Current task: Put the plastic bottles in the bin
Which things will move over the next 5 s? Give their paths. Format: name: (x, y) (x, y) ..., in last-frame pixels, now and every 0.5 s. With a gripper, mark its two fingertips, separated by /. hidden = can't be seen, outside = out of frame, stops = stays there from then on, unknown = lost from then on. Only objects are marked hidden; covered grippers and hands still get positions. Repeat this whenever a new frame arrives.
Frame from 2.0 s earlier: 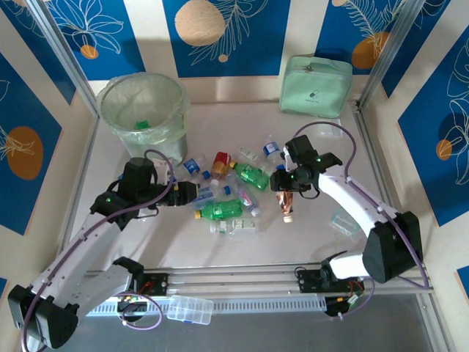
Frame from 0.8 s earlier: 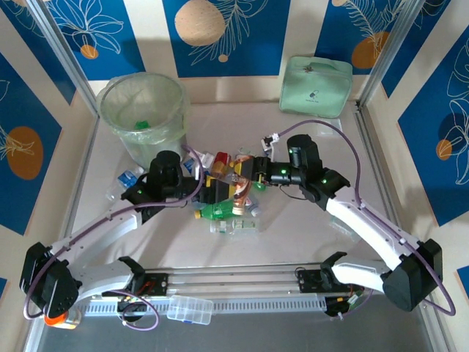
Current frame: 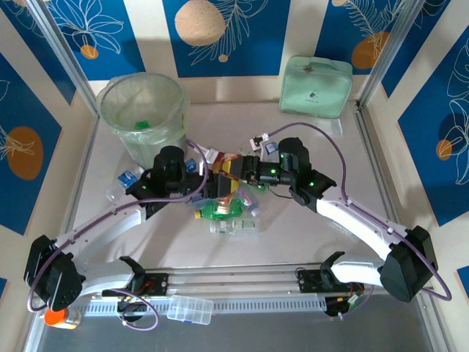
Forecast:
brown-labelled bottle with cream cap: (228, 183) (225, 183) (221, 179) (202, 146) (177, 101) hidden hidden hidden hidden hidden hidden
robot's left gripper: (232, 182)/(238, 185) (229, 183)/(235, 186) (223, 182)/(230, 185) (203, 138)/(213, 140) (146, 84)/(159, 80) (138, 107)/(150, 102) (143, 127)/(156, 121) (137, 128)/(156, 118) (126, 112)/(145, 103) (158, 142)/(179, 138) (163, 190)/(182, 189)
robot's right gripper: (224, 168)/(230, 171) (221, 170)/(230, 174) (235, 167)/(248, 171) (257, 165)/(271, 169) (262, 169)/(277, 174) (263, 175)/(278, 179) (263, 175)/(277, 180) (263, 176)/(278, 180) (260, 176)/(275, 179) (243, 206)/(260, 199) (232, 226)/(249, 213)

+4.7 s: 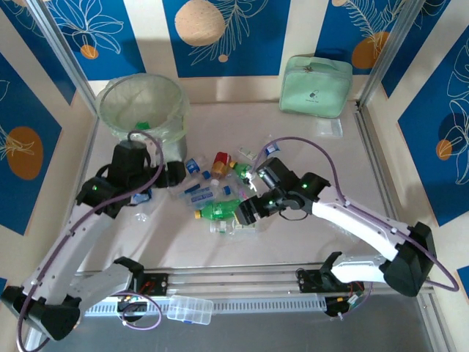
clear bottle with white and green label: (235, 226) (235, 226) (235, 226) (235, 228) (235, 233) (235, 234) (234, 219) (232, 199) (232, 199) (232, 198) (226, 189)
robot's left gripper: (162, 169)/(182, 167) (163, 188)/(183, 188) (165, 187)/(185, 188) (165, 187)/(185, 188) (164, 187)/(184, 188) (164, 187)/(184, 188) (166, 186)/(186, 187) (195, 179)/(204, 182) (220, 176)/(220, 179) (227, 181)/(226, 184) (229, 181)/(229, 183)
robot's right gripper: (240, 216)/(258, 206) (231, 232)/(248, 215) (235, 241)/(246, 216) (240, 239)/(247, 220) (240, 241)/(248, 225) (240, 242)/(247, 229) (238, 234)/(246, 223) (233, 207)/(241, 200) (230, 203)/(235, 198) stops

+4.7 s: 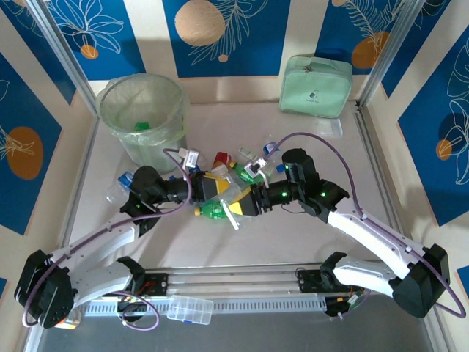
clear bottle with white and green label: (232, 197) (223, 184) (215, 171) (207, 159) (154, 102) (141, 97) (146, 112) (149, 120) stops
robot's left gripper: (228, 181)/(228, 184) (229, 181)/(229, 183) (224, 174)/(225, 177) (184, 135)/(190, 135) (128, 85)/(135, 80) (126, 93)/(133, 89) (144, 112)/(149, 106) (144, 120)/(156, 108) (132, 99)/(148, 89) (171, 130)/(190, 130) (171, 179)/(188, 182)
robot's right gripper: (232, 206)/(234, 201) (232, 207)/(235, 201) (236, 203)/(243, 193) (245, 192)/(258, 184) (246, 192)/(259, 184) (245, 196)/(258, 188) (240, 203)/(254, 194) (240, 201)/(256, 192) (242, 194)/(259, 184) (255, 178)/(274, 175) (264, 151)/(283, 152)

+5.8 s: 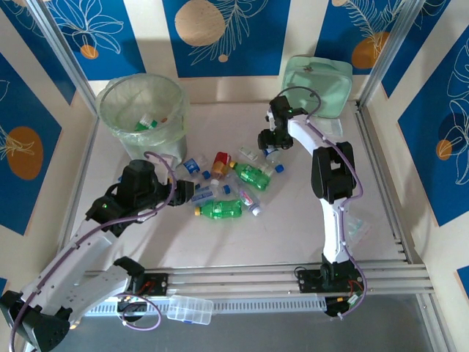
clear bottle with blue label and cap: (271, 153) (274, 153) (278, 152) (282, 150) (272, 150) (257, 156) (247, 162) (246, 162) (241, 164) (207, 153) (170, 112)
robot's left gripper: (176, 181)/(192, 185) (175, 181)/(192, 185) (176, 181)/(193, 185) (176, 181)/(193, 186) (195, 184)/(212, 189) (230, 184)/(241, 189) (241, 182)/(248, 185) (248, 184)/(249, 184) (241, 187)/(244, 188) (201, 173)/(206, 174) (169, 127)/(175, 126)
robot's right gripper: (264, 147)/(280, 145) (267, 148)/(280, 147) (275, 153)/(289, 153) (279, 151)/(291, 151) (266, 144)/(277, 146) (249, 151)/(256, 153) (241, 155)/(246, 157) (241, 152)/(246, 154) (238, 155)/(250, 159) (254, 160)/(270, 163) (263, 160)/(280, 164)

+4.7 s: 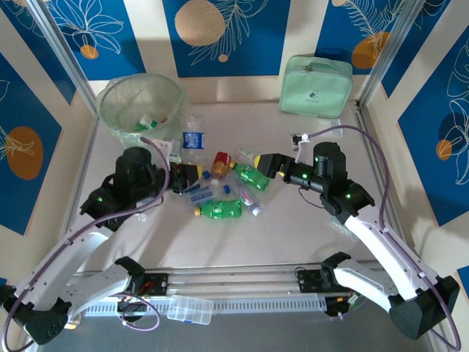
clear bottle with blue label and cap: (193, 147) (158, 95) (149, 111) (153, 117) (157, 116) stops
robot's left gripper: (194, 167)/(199, 168) (163, 118)/(169, 117) (149, 114)/(154, 110) (150, 124)/(159, 111) (148, 119)/(160, 102) (142, 133)/(157, 120) (154, 189)/(172, 180) (167, 193)/(184, 190) (176, 193)/(193, 195) (177, 188)/(194, 191) (177, 188)/(194, 191)
robot's right gripper: (257, 160)/(273, 163) (263, 161)/(280, 165) (264, 162)/(282, 168) (264, 164)/(281, 171) (262, 164)/(280, 171) (249, 173)/(268, 175) (242, 183)/(263, 178) (243, 183)/(260, 178) (241, 196)/(257, 190) (240, 202)/(256, 196) (240, 202)/(252, 197)

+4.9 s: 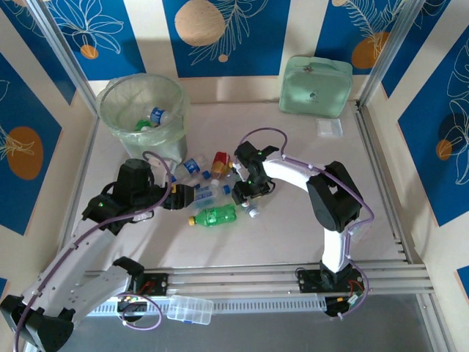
clear bottle with purple label: (240, 194) (240, 194) (241, 193) (234, 197) (224, 201) (222, 195) (217, 190) (211, 185) (204, 175) (177, 133) (144, 88)
robot's left gripper: (177, 188)/(194, 191) (177, 188)/(194, 192) (174, 187)/(191, 190) (180, 182)/(196, 184) (201, 177)/(213, 180) (214, 183)/(223, 185) (221, 182)/(226, 183) (217, 182)/(222, 183) (202, 169)/(209, 170) (172, 128)/(178, 126) (136, 79)/(144, 73)
robot's right gripper: (240, 202)/(253, 197) (242, 202)/(253, 198) (243, 201)/(253, 195) (236, 207)/(247, 200) (228, 214)/(237, 204) (226, 209)/(235, 200) (224, 205)/(233, 196) (220, 209)/(237, 192) (231, 200)/(250, 184) (243, 191)/(264, 179) (248, 187)/(269, 177)

